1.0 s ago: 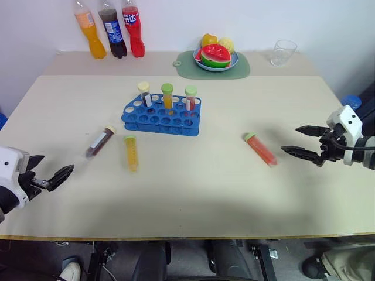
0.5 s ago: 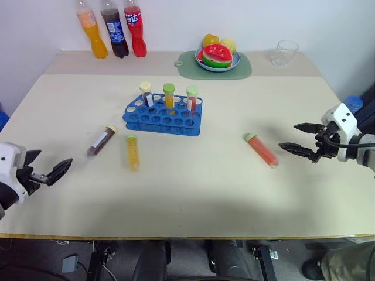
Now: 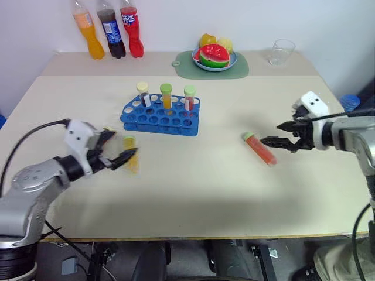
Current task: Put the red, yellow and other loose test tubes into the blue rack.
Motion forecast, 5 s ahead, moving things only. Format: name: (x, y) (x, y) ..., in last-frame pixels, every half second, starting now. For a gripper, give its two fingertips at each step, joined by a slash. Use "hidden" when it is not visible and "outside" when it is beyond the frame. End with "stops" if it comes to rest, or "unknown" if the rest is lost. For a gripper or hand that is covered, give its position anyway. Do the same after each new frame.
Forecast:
red test tube with green cap: (261, 150) (261, 150) (264, 149) (199, 108) (189, 107) (183, 109) (184, 113) (189, 115) stops
yellow test tube with green cap: (132, 153) (132, 153) (132, 153) (132, 153) (132, 153) (132, 153) (132, 153) (132, 153) (132, 153) (125, 140) (115, 109)
left gripper: (116, 131)/(138, 148) (171, 157)/(186, 182) (170, 158)/(185, 183) (132, 133)/(155, 145) (129, 132)/(153, 142) (128, 131)/(152, 141) (121, 127)/(147, 134) (110, 121)/(138, 122) (120, 142)/(142, 147) (117, 133)/(131, 134) (108, 104)/(122, 107)
right gripper: (276, 127)/(260, 140) (264, 131)/(247, 149) (262, 138)/(251, 148) (204, 98)/(190, 104) (194, 96)/(181, 101) (188, 98)/(176, 102) (194, 90)/(177, 99) (207, 73)/(183, 90) (192, 129)/(186, 162) (188, 142)/(184, 174) (191, 143)/(184, 172)

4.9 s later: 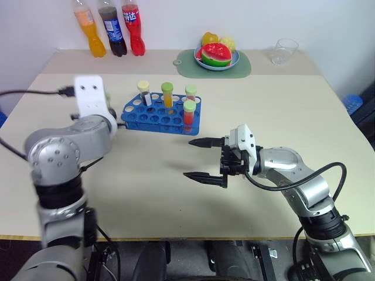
yellow test tube with green cap: (106, 112) (153, 98) (165, 101) (165, 103) (166, 107) (166, 110) (166, 112) stops
dark brown test tube with cream cap: hidden (101, 142) (101, 142) (101, 142) (101, 142) (101, 142) (101, 142) (101, 142) (97, 140) (73, 92) (125, 94)
left gripper: (98, 107)/(113, 109) (145, 94)/(160, 95) (158, 95)/(171, 95) (159, 97)/(172, 97) (153, 100)/(167, 101) (121, 99)/(142, 107) (88, 97)/(117, 112) (83, 115)/(110, 132) (93, 129)/(106, 140) (66, 88)/(80, 89) (118, 89)/(131, 90)
right gripper: (188, 143)/(183, 174) (200, 143)/(187, 164) (204, 140)/(189, 160) (204, 139)/(189, 158) (204, 137)/(189, 156) (203, 134)/(189, 154) (203, 132)/(189, 152) (204, 132)/(189, 152) (203, 135)/(187, 154) (203, 140)/(187, 159) (198, 140)/(183, 161)

